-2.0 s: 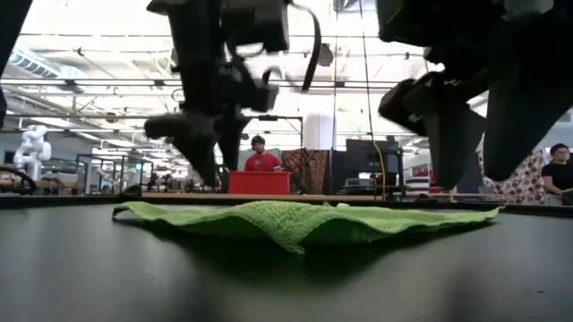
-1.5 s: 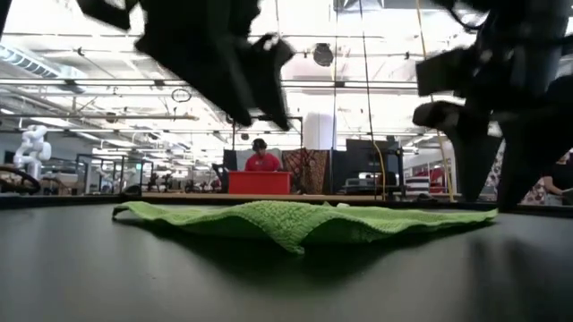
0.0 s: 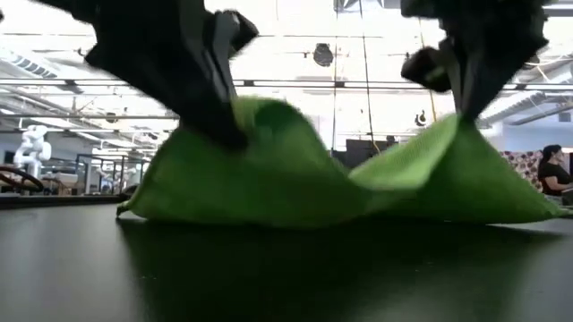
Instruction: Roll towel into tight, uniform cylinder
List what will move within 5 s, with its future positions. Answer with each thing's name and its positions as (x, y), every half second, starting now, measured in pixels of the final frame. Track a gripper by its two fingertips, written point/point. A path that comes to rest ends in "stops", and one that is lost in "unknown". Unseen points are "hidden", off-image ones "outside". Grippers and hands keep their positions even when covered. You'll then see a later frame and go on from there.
green towel: (322, 174) (282, 148) (236, 164) (240, 164) (269, 152) (254, 173) (239, 193) (224, 214) stops
left gripper: (240, 149)/(246, 139) (190, 56)/(197, 47) (125, 83)/(133, 72) (89, 103)/(97, 92) (39, 98)/(47, 89) (62, 123)/(70, 114) (85, 147)/(92, 140) (107, 171)/(115, 165) (101, 158)/(108, 152) (74, 172)/(85, 164) (64, 192)/(81, 187)
right gripper: (468, 123)/(462, 119) (504, 128)/(472, 120) (560, 207)/(501, 191) (566, 211)/(528, 189) (549, 125)/(538, 112) (494, 141)/(484, 133) (439, 157)/(430, 154) (384, 174)/(376, 174) (386, 174)/(377, 174) (399, 191)/(387, 191) (402, 196)/(389, 196)

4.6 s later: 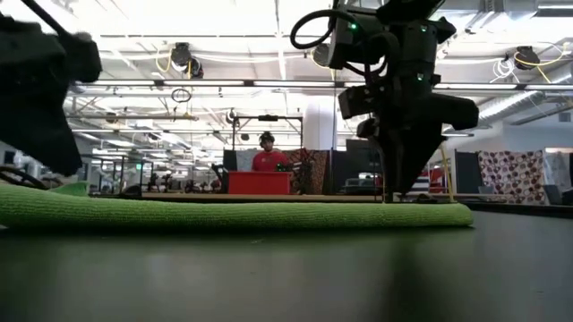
left gripper: (68, 176)/(80, 168) (64, 196)/(82, 192) (63, 197)/(79, 194) (63, 194)/(76, 191) (63, 191)/(73, 188) (70, 196)/(79, 193) (87, 174)/(95, 171) (96, 165)/(104, 162) stops
right gripper: (402, 195)/(389, 195) (402, 196)/(389, 196) (401, 196)/(389, 196) (401, 196)/(389, 196) (400, 196)/(389, 196) (399, 197)/(388, 196) (393, 201)/(383, 199) (398, 207)/(387, 205) (394, 209)/(383, 207) (391, 207)/(381, 205) (394, 205)/(387, 203)

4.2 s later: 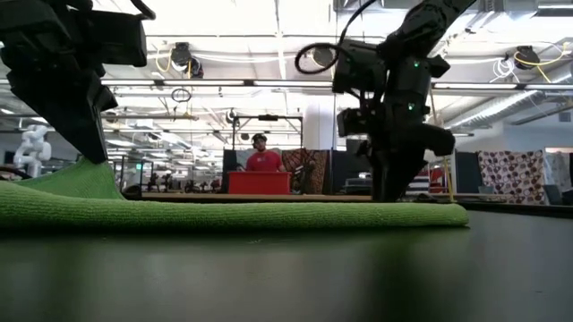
green towel: (219, 211) (225, 211) (230, 211) (233, 211) (233, 211) (235, 211) (244, 207) (261, 192) (263, 199) (268, 211) (269, 214)
left gripper: (98, 164)/(107, 161) (97, 164)/(106, 161) (96, 164)/(105, 161) (96, 164)/(105, 161) (96, 164)/(105, 161) (94, 166)/(103, 163) (94, 169)/(102, 166) (119, 155)/(126, 152) (107, 178)/(115, 176) (115, 194)/(123, 190) (113, 186)/(123, 180)
right gripper: (389, 208)/(378, 207) (392, 206)/(383, 204) (395, 204)/(389, 202) (398, 202)/(393, 199) (399, 200)/(394, 197) (403, 200)/(398, 197) (411, 194)/(406, 191) (414, 167)/(409, 165) (410, 169)/(405, 166) (421, 191)/(414, 187) (425, 181)/(415, 177)

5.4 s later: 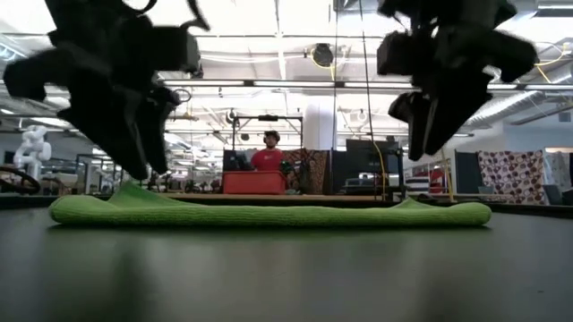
green towel: (269, 214) (269, 214) (269, 215) (262, 215) (255, 215) (262, 217) (268, 218) (276, 220) (342, 221) (428, 224) (426, 223)
left gripper: (141, 180)/(162, 174) (124, 208)/(147, 205) (115, 216)/(141, 213) (150, 207)/(166, 204) (184, 198)/(192, 196) (197, 196)/(204, 193) (210, 194)/(217, 190) (221, 194)/(228, 189) (242, 185)/(249, 181) (286, 170)/(294, 164) (312, 184)/(320, 178)
right gripper: (431, 155)/(415, 161) (419, 192)/(406, 191) (427, 226)/(414, 213) (413, 214)/(404, 206) (399, 202)/(394, 199) (382, 204)/(374, 201) (364, 207)/(354, 203) (363, 215)/(349, 210) (448, 217)/(418, 214) (487, 194)/(453, 197) (428, 202)/(409, 199)

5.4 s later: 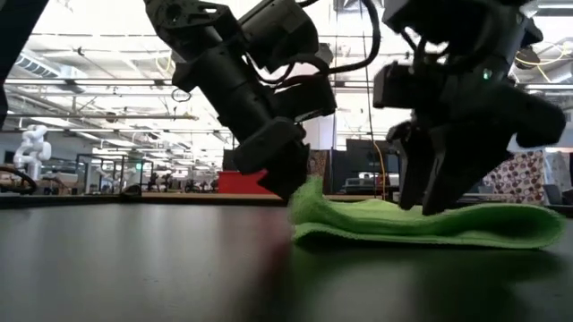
green towel: (419, 223) (397, 220) (385, 219) (367, 219) (339, 219) (328, 219) (328, 220) (320, 218) (317, 210) (321, 199) (324, 202)
left gripper: (294, 207)/(302, 201) (297, 214)/(305, 208) (289, 213)/(298, 208) (284, 201)/(294, 195) (283, 170)/(295, 165) (254, 184)/(278, 165) (229, 224)/(264, 192) (227, 238)/(261, 206) (236, 231)/(260, 203) (249, 220)/(258, 195) (255, 230)/(258, 210)
right gripper: (430, 215)/(406, 209) (397, 218)/(378, 212) (391, 213)/(373, 210) (404, 206)/(378, 204) (446, 197)/(398, 192) (469, 205)/(409, 184) (447, 233)/(395, 194) (404, 238)/(383, 211) (386, 219)/(383, 201) (383, 194)/(383, 178) (396, 196)/(396, 180)

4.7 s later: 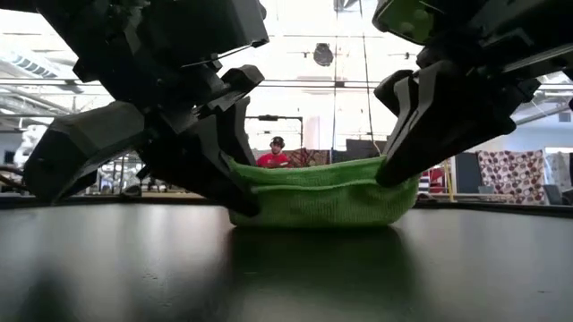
green towel: (322, 194) (324, 206) (324, 208) (325, 206) (328, 209) (331, 208) (336, 204) (329, 201) (316, 195) (309, 192) (311, 193)
left gripper: (253, 216)/(258, 192) (256, 235)/(259, 216) (258, 236)/(263, 220) (260, 235)/(264, 219) (267, 234)/(271, 218) (265, 229)/(270, 214) (257, 222)/(264, 207) (230, 187)/(248, 175) (226, 182)/(251, 163) (239, 194)/(263, 168) (252, 233)/(267, 205)
right gripper: (382, 184)/(383, 168) (400, 203)/(400, 186) (406, 213)/(398, 193) (429, 218)/(403, 187) (425, 230)/(415, 207) (422, 228)/(415, 208) (421, 216)/(407, 194) (409, 200)/(420, 197) (391, 179)/(425, 197) (380, 167)/(420, 196) (381, 168)/(422, 197)

